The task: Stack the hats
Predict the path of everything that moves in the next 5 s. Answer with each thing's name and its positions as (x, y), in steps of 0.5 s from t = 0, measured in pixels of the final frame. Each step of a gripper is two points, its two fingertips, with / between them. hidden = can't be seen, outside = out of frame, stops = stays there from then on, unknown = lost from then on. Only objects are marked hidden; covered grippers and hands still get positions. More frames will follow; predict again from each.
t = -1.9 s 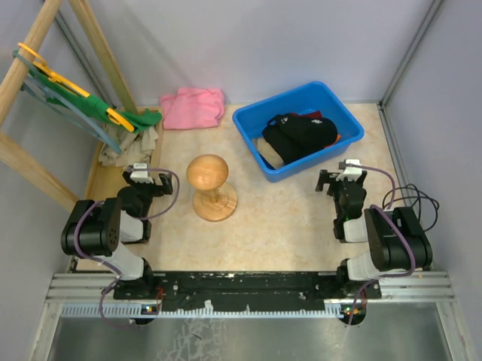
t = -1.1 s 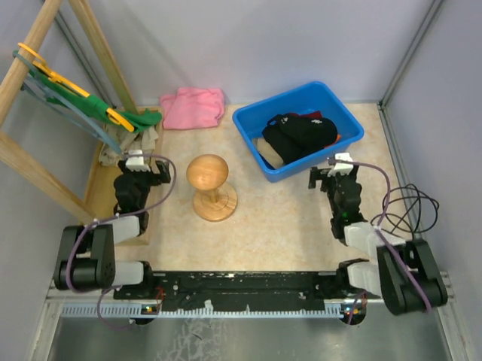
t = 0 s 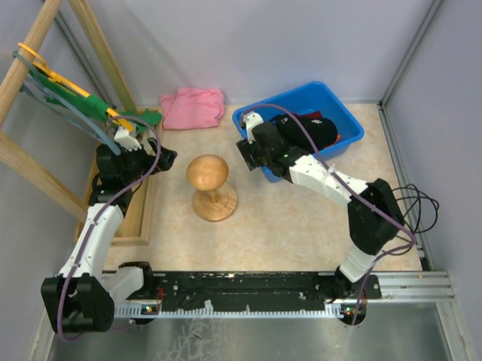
blue plastic bin: (297, 131) (302, 127) (340, 110) stops
wooden hat stand: (212, 188) (212, 188) (212, 188) (212, 188) (212, 188) (217, 184) (231, 177) (237, 174) (237, 174) (243, 173) (243, 173)
black cap with white logo: (307, 132) (310, 128) (345, 113) (344, 113) (342, 114) (342, 114) (342, 114) (342, 114) (342, 114) (340, 111) (332, 102)
black cap with gold logo: (286, 142) (291, 138) (326, 114) (324, 114) stops
tan cap: hidden (280, 147) (314, 119) (312, 119) stops
dark red cap: (310, 123) (314, 119) (347, 111) (344, 112) hidden hidden hidden hidden hidden hidden hidden
robot's left gripper: (155, 156)/(176, 153) (162, 165)/(180, 161) (172, 172)/(189, 168) (174, 180)/(191, 176) (181, 200)/(185, 197) (197, 213)/(202, 208) (215, 202)/(220, 197) (205, 195)/(222, 183) (200, 185)/(219, 175) (201, 164)/(220, 156) (197, 149)/(217, 141)
robot's right gripper: (248, 158)/(264, 148) (257, 150)/(260, 149) (283, 114)/(287, 114) (269, 112)/(285, 114) (272, 80)/(292, 81) (295, 90)/(317, 93) (321, 96)/(345, 102) (318, 107)/(341, 112) (320, 93)/(343, 98) (328, 104)/(331, 105) (339, 78)/(340, 79)

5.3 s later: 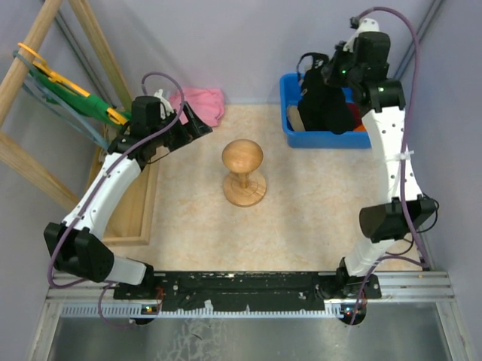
black cap with white logo: (327, 96) (269, 149) (254, 160) (249, 163) (247, 164) (248, 165) stops
robot's left gripper: (191, 140)/(210, 129) (186, 142)/(203, 130) (188, 152)/(204, 141) (193, 169)/(206, 157) (201, 167)/(213, 155) (210, 165)/(213, 163) (211, 174)/(213, 173) (206, 182)/(213, 176) (204, 179)/(214, 169) (203, 177)/(213, 166) (202, 177)/(213, 165)
robot's right gripper: (323, 71)/(324, 71) (266, 127)/(267, 126) (242, 142)/(243, 142) (232, 151)/(233, 150) (230, 152)/(231, 151) (224, 151)/(230, 148) (227, 146)/(243, 140) (296, 93)/(317, 94) (306, 112)/(324, 114) (291, 100)/(311, 100) (296, 111)/(312, 109)

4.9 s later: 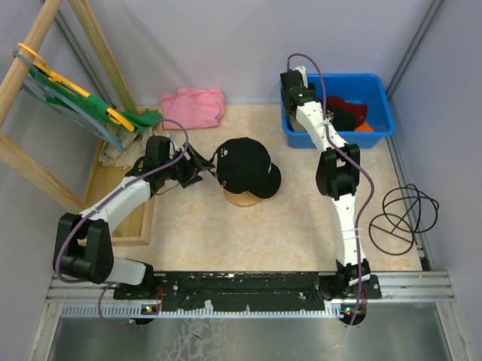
black cap with gold logo: (327, 115) (330, 114) (335, 109) (329, 92) (320, 74) (276, 71) (257, 85) (257, 85) (258, 69) (260, 54) (260, 56)
robot's left gripper: (202, 177)/(213, 166) (200, 167)/(211, 155) (191, 165)/(202, 152) (190, 148)/(201, 135) (200, 121)/(208, 110) (228, 101)/(236, 94) (252, 102)/(260, 97) (260, 88)/(261, 87) (252, 24)/(252, 23) (257, 22)/(257, 22) (258, 22)/(258, 21)
robot's right gripper: (295, 111)/(312, 109) (305, 110)/(317, 108) (327, 109)/(328, 109) (341, 85)/(342, 85) (334, 65)/(335, 65) (299, 64)/(300, 64) (284, 76)/(284, 77) (278, 81)/(289, 83) (307, 96)/(308, 108) (280, 116)/(267, 130) (261, 118)/(247, 133)

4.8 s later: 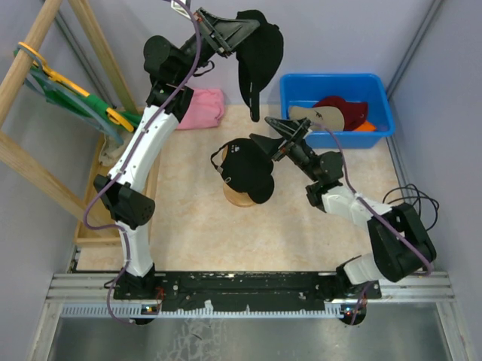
black cap with white logo: (247, 168) (247, 168) (247, 168) (247, 168) (247, 168) (247, 169) (248, 169) (249, 171) (251, 174) (249, 177) (248, 181)
black cap with gold logo: (259, 55) (260, 58) (253, 63) (251, 76) (271, 89) (265, 109) (263, 112) (259, 118) (247, 137) (242, 151) (243, 160)
robot's left gripper: (257, 22)/(257, 21) (256, 26)/(256, 25) (249, 32)/(249, 31) (239, 56)/(239, 55) (211, 98)/(213, 91) (207, 149)/(213, 141) (208, 163)/(214, 157) (215, 162)/(215, 162) (214, 161)/(214, 161) (215, 160)/(215, 160) (215, 166)/(215, 166)
robot's right gripper: (265, 118)/(251, 133) (260, 109)/(246, 123) (257, 107)/(247, 115) (277, 103)/(277, 104) (312, 113)/(312, 113) (306, 124)/(306, 125) (305, 125)/(304, 126) (298, 131)/(298, 132) (287, 144)/(286, 145) (277, 159)/(277, 159) (278, 169)/(278, 170)

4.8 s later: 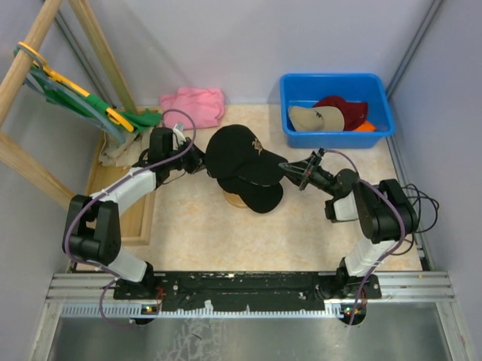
black cap with gold logo: (242, 156) (243, 166) (245, 174) (246, 178) (246, 176) (244, 177) stops
robot's left gripper: (215, 161)/(215, 161) (214, 174)/(214, 174) (213, 185)/(213, 185) (214, 188)/(214, 188) (215, 188)/(215, 188) (209, 185)/(211, 182) (199, 176)/(205, 170) (193, 170)/(202, 161) (186, 169)/(194, 159) (183, 171)/(191, 161) (179, 155)/(187, 145)
robot's right gripper: (278, 166)/(277, 166) (278, 173)/(278, 173) (279, 182)/(279, 182) (281, 186)/(281, 186) (286, 180)/(289, 187) (293, 169)/(298, 177) (302, 123)/(313, 132) (303, 105)/(326, 111) (297, 114)/(321, 117) (297, 119)/(313, 121) (310, 118)/(310, 118)

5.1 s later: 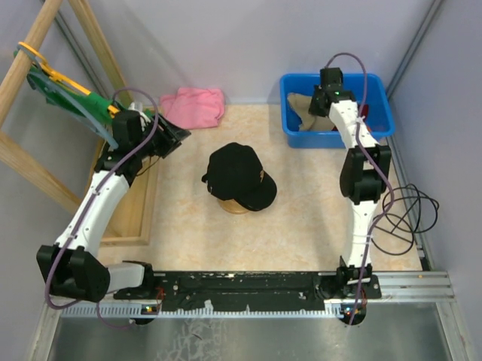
tan cap: (314, 114) (300, 99) (273, 105) (263, 107) (252, 118) (256, 117) (260, 114) (262, 115) (264, 110) (267, 99) (261, 97)
robot's left gripper: (180, 142)/(188, 132) (197, 139)/(203, 131) (219, 119)/(221, 113) (247, 123)/(249, 118) (256, 120)/(257, 119) (256, 105)/(256, 105) (252, 94)/(252, 94) (253, 96)/(253, 96) (254, 96)/(254, 96) (238, 98)/(232, 92) (218, 113)/(215, 104)
robot's right gripper: (312, 113)/(312, 113) (316, 81)/(317, 81) (282, 110)/(282, 110) (272, 115)/(272, 115) (259, 123)/(259, 124) (291, 113)/(299, 123) (296, 124)/(297, 134) (293, 119)/(289, 128) (281, 126)/(279, 129) (293, 117)/(293, 117) (299, 106)/(299, 106)

